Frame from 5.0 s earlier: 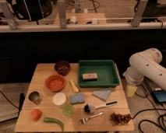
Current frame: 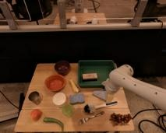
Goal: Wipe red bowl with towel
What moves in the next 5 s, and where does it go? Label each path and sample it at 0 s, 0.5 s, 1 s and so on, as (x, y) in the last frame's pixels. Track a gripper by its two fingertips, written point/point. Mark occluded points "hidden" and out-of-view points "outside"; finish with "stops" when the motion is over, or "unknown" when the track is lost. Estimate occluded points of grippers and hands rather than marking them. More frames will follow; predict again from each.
black and white dish brush: (98, 107) (98, 107) (98, 107) (98, 107) (98, 107) (98, 107) (98, 107) (98, 107) (98, 107) (98, 105) (98, 103)
robot's right gripper: (106, 103)/(102, 86) (106, 104)/(102, 87) (107, 104)/(102, 87) (107, 105)/(102, 89) (107, 106)/(101, 90) (105, 105)/(99, 90) (105, 105)/(98, 90) (105, 104)/(99, 89) (103, 100)/(100, 93) (103, 97)/(102, 96) (102, 97)/(102, 96)

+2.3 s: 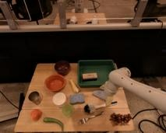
gray-blue towel: (103, 94) (103, 94) (103, 94) (104, 95) (105, 96) (103, 96) (101, 94) (97, 92) (94, 90) (91, 88) (88, 86)
black and white dish brush: (98, 107) (98, 107) (98, 107) (98, 107) (98, 106) (98, 104) stops
robot's right gripper: (106, 105)/(100, 90) (105, 105)/(98, 90) (105, 104)/(98, 90) (104, 102)/(99, 91) (103, 98)/(102, 95) (102, 97)/(102, 96) (102, 96)/(101, 95) (102, 96)/(102, 95) (98, 93)/(98, 92) (94, 92)/(93, 91) (90, 89)/(89, 88)

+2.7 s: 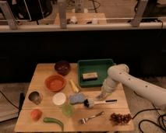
gray-blue towel: (102, 95) (99, 94) (96, 92) (93, 90) (90, 88) (87, 86) (83, 84) (80, 82) (77, 80) (74, 78) (71, 76)
robot's right gripper: (102, 97)/(102, 96) (102, 96)/(102, 95) (103, 96)/(102, 95) (97, 92)/(96, 91) (91, 90)/(90, 89) (86, 88)/(86, 87) (83, 86)/(83, 85) (79, 84)/(79, 83) (76, 82)/(76, 81) (73, 80)/(73, 79) (71, 78)/(70, 77)

